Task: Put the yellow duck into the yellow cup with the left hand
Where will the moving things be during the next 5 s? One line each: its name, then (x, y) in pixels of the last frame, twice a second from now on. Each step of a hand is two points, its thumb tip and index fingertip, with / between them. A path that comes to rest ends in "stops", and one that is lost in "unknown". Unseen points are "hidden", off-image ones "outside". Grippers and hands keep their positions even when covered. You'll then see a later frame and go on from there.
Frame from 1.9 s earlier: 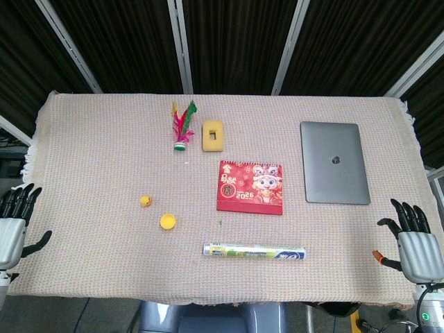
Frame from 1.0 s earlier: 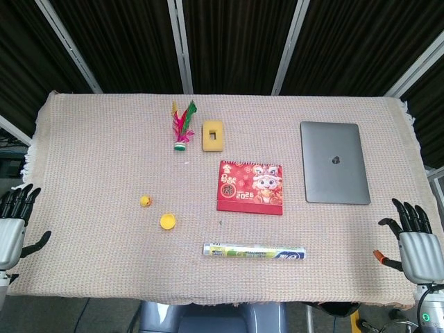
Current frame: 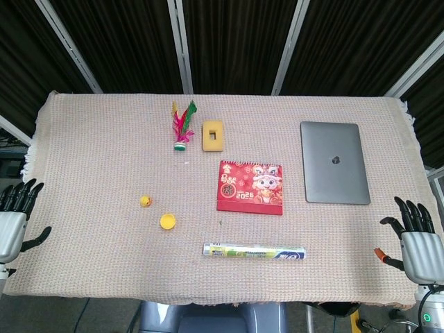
left robot hand: (50, 228)/(43, 184) (63, 213)/(61, 170) (90, 207)/(93, 170) (117, 208)/(123, 176) (135, 210)/(143, 178) (142, 209)/(149, 181) (143, 210)/(148, 189) (145, 209)/(149, 191) stops

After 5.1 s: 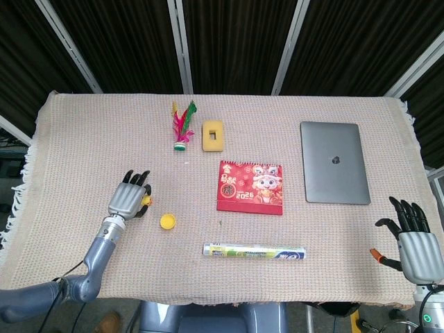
small yellow duck: (146, 200) (149, 196) (160, 200) (166, 208) (163, 214) (162, 220) (162, 222) (163, 221) (166, 221) stops
left robot hand: (146, 206)/(149, 192) (149, 203)/(153, 189) (160, 206)/(164, 192) (165, 215)/(170, 200) (162, 220)/(166, 206) (162, 226)/(166, 212) (162, 229)/(166, 215) (162, 227)/(166, 214) (166, 227)/(170, 213) stops

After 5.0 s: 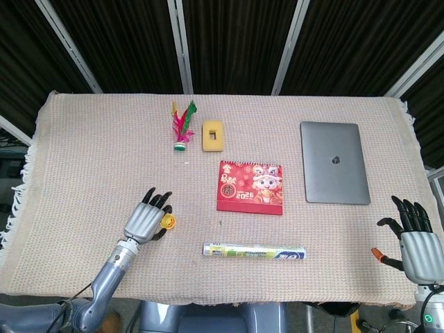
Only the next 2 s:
left robot hand: (165, 230)/(170, 212) (151, 215)/(157, 193) (129, 209)/(137, 185) (87, 216)/(94, 187) (58, 227)/(60, 196)

